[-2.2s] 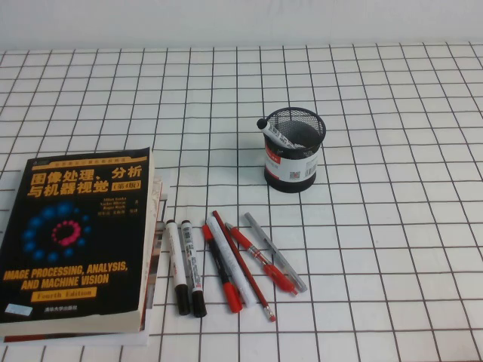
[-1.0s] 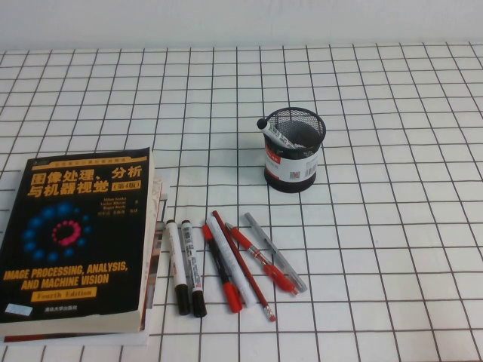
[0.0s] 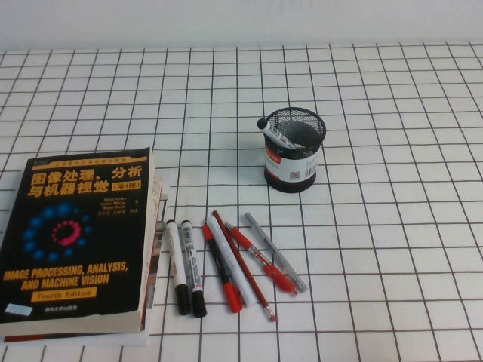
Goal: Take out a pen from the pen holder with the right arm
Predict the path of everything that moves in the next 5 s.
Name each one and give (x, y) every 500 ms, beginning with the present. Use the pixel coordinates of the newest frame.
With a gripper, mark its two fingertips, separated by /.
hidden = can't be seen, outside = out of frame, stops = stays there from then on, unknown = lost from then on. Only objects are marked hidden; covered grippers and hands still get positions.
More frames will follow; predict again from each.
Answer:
white marker with black cap: (285, 144) (285, 144) (285, 144) (285, 144) (285, 144) (285, 144) (285, 144) (283, 144) (286, 129) (302, 131) (331, 201)
black mesh pen holder: (293, 150) (293, 150) (293, 150) (293, 150) (293, 150) (293, 150) (293, 150) (285, 155) (281, 157) stops
black robot gripper: outside outside (326, 204)/(332, 178) (278, 169)/(301, 143) (254, 149)/(287, 123) (249, 136)/(275, 115) (249, 127)/(272, 110) (254, 117)/(270, 106) (258, 93)/(272, 84) (271, 85)/(285, 75) (299, 148)/(307, 137)

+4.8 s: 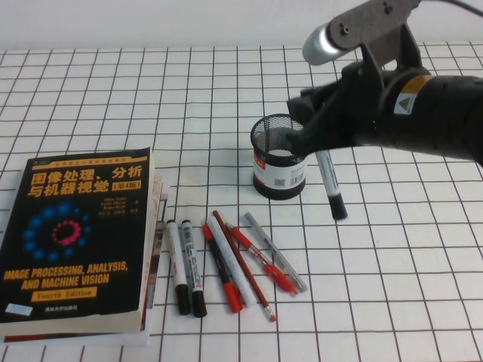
white marker with black cap: (325, 163) (341, 258) (306, 253) (295, 249) (286, 249) (282, 250) stops
black robot gripper: (291, 110)/(300, 97) (310, 206)/(319, 197) (277, 218)/(288, 212) (263, 222)/(276, 215) (255, 205)/(272, 196) (308, 210)/(314, 192) (389, 252)/(382, 219) (452, 296)/(441, 249) outside outside outside

